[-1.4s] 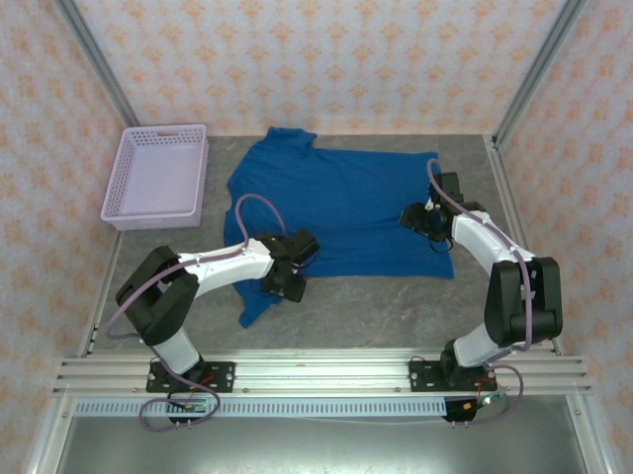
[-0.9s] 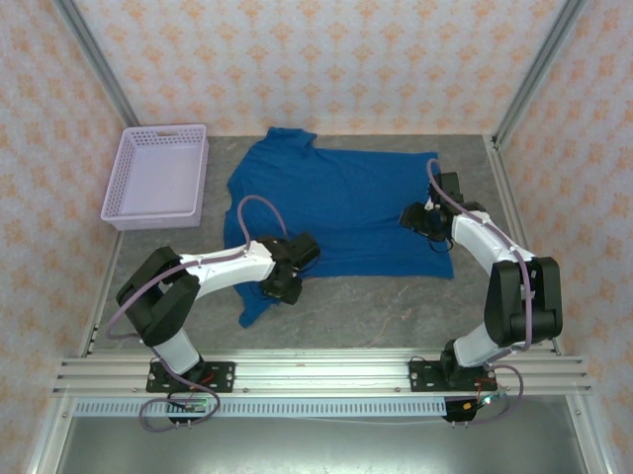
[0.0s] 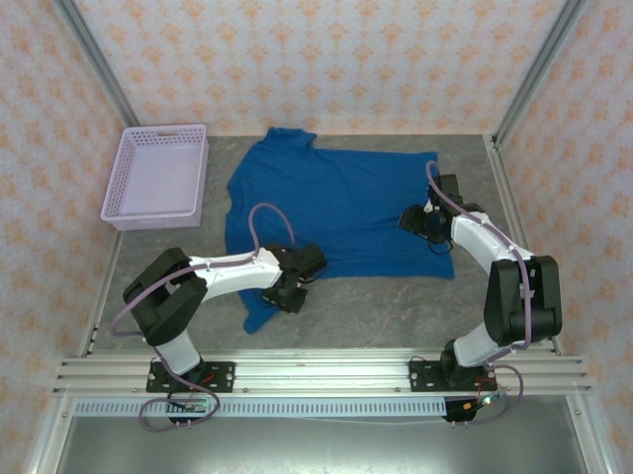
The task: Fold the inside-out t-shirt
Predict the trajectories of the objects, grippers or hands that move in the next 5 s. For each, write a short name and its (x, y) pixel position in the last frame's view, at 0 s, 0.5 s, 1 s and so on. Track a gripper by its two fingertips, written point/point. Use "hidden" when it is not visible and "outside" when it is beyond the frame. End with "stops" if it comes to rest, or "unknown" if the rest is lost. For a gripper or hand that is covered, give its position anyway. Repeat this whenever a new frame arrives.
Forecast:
robot's left gripper: (284, 304)/(286, 305) (297, 312)/(300, 314) (309, 317)/(309, 317) (328, 313)/(335, 317) (271, 266)/(286, 263) (261, 236)/(275, 231) (255, 193)/(269, 187) (255, 185)/(269, 178) (253, 167)/(267, 160) (234, 152)/(253, 143) (243, 234)/(263, 227)
robot's right gripper: (406, 223)/(422, 231) (406, 225)/(422, 233) (406, 227)/(422, 235) (407, 228)/(424, 235) (372, 249)/(388, 253) (380, 234)/(395, 239) (405, 185)/(418, 195) (402, 175)/(412, 184) (396, 164)/(406, 173) (418, 184)/(434, 191) (444, 258)/(457, 266)

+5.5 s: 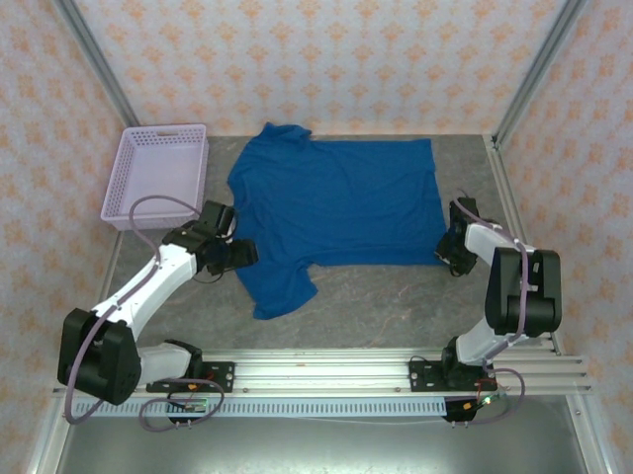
blue t-shirt: (327, 208) (327, 208) (327, 208) (327, 208) (327, 208) (330, 201) (331, 192) (331, 187) stops
robot's left gripper: (230, 263)/(251, 256) (239, 302)/(258, 299) (247, 315)/(261, 313) (254, 316)/(261, 316) (260, 311)/(260, 311) (254, 251)/(254, 251) (251, 210)/(251, 210) (251, 186)/(251, 186) (252, 172)/(252, 172) (256, 168)/(256, 168) (261, 162)/(261, 162)
robot's right gripper: (446, 260)/(455, 266) (450, 260)/(451, 260) (451, 260)/(451, 260) (450, 259)/(451, 260) (451, 260)/(451, 260) (453, 243)/(454, 243) (447, 220)/(448, 220) (443, 205)/(443, 206) (440, 201)/(441, 202) (439, 199)/(440, 200) (435, 187)/(442, 192)

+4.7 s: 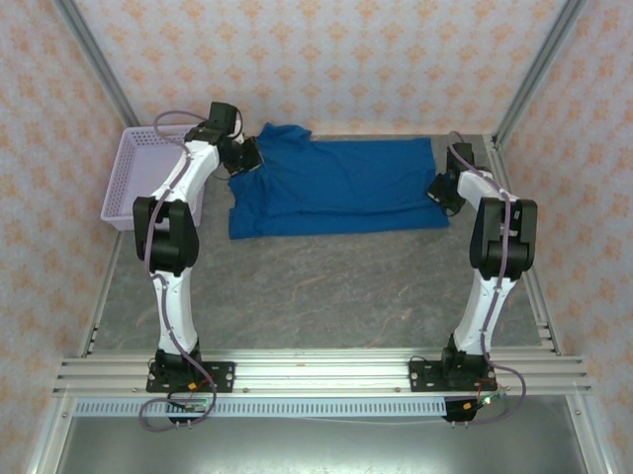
blue t-shirt: (331, 184) (332, 184) (332, 184) (332, 184) (332, 184) (332, 184) (337, 199) (343, 216) stops
robot's left gripper: (258, 163)/(258, 163) (262, 166)/(262, 166) (255, 166)/(263, 162) (231, 191)/(246, 184) (229, 220)/(244, 213) (243, 221)/(257, 215) (240, 235)/(255, 229) (246, 267)/(262, 261) (224, 248)/(241, 240) stops
robot's right gripper: (438, 199)/(439, 201) (435, 182)/(444, 188) (419, 198)/(431, 205) (338, 199)/(354, 197) (327, 212)/(341, 208) (403, 213)/(415, 215) (421, 233)/(432, 236) (418, 251)/(432, 256) (297, 247)/(309, 239) (278, 256)/(287, 247) (286, 248)/(287, 247)

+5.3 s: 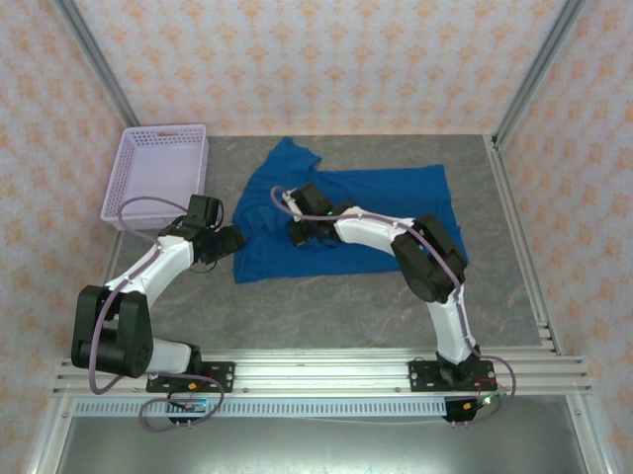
blue t-shirt: (344, 219) (344, 219) (344, 221) (343, 224) (343, 229) (342, 236) stops
robot's left gripper: (220, 250)/(237, 242) (220, 251)/(238, 242) (253, 255)/(272, 248) (250, 264)/(269, 257) (239, 279)/(259, 272) (247, 174)/(270, 168) (268, 160)/(287, 158) (284, 166)/(296, 165) (286, 163)/(290, 163) (283, 162)/(284, 161) (282, 157)/(282, 157)
robot's right gripper: (293, 229)/(293, 229) (321, 204)/(330, 204) (404, 221)/(417, 225) (439, 246)/(450, 254) (443, 270)/(455, 281) (446, 197)/(461, 209) (443, 188)/(456, 199) (439, 193)/(451, 201) (440, 189)/(453, 197) (444, 191)/(451, 194) (443, 184)/(443, 184)

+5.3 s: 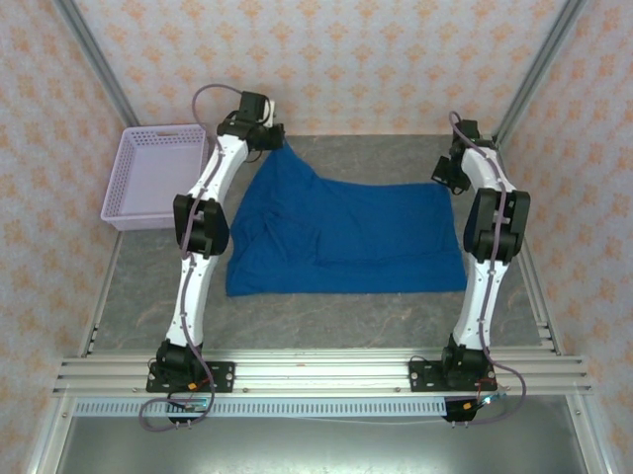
blue t-shirt: (340, 233) (340, 237) (341, 245) (342, 249) stops
robot's left gripper: (277, 140)/(277, 140) (270, 156)/(270, 156) (261, 185)/(261, 185) (260, 210)/(260, 210) (259, 228)/(259, 228) (258, 235)/(258, 235) (249, 229)/(267, 228) (290, 219)/(306, 222) (300, 232)/(301, 232) (288, 255)/(300, 259) (246, 226)/(265, 223)
robot's right gripper: (445, 183)/(445, 183) (452, 194)/(452, 194) (456, 216)/(457, 216) (458, 222)/(458, 222) (437, 218)/(451, 223) (399, 230)/(408, 232) (399, 229)/(410, 232) (397, 231)/(408, 234) stops

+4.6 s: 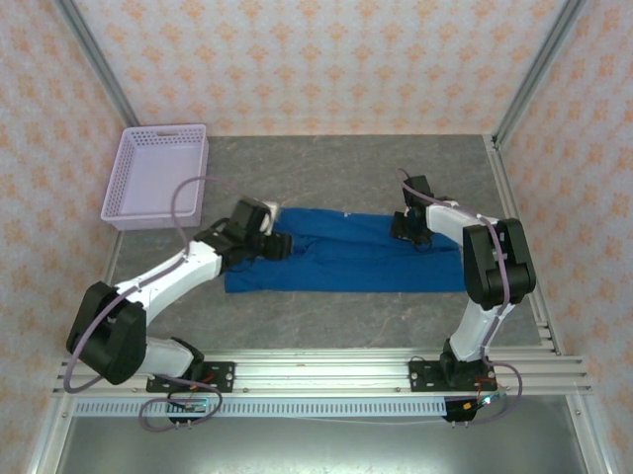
robot's left gripper: (271, 242)/(288, 244) (250, 226)/(266, 223) (263, 240)/(263, 240) (250, 268)/(269, 269) (259, 260)/(280, 260) (260, 267)/(274, 267) (252, 271)/(256, 272) (237, 271)/(254, 271) (217, 251)/(241, 244) (223, 253)/(255, 244) (237, 248)/(270, 245)
robot's right gripper: (397, 234)/(408, 236) (396, 234)/(408, 236) (396, 232)/(408, 234) (378, 230)/(391, 232) (301, 252)/(315, 250) (304, 252)/(306, 252) (309, 255)/(311, 255) (313, 265)/(323, 263) (288, 254)/(291, 253) (293, 264)/(299, 263) (293, 264)/(299, 263)

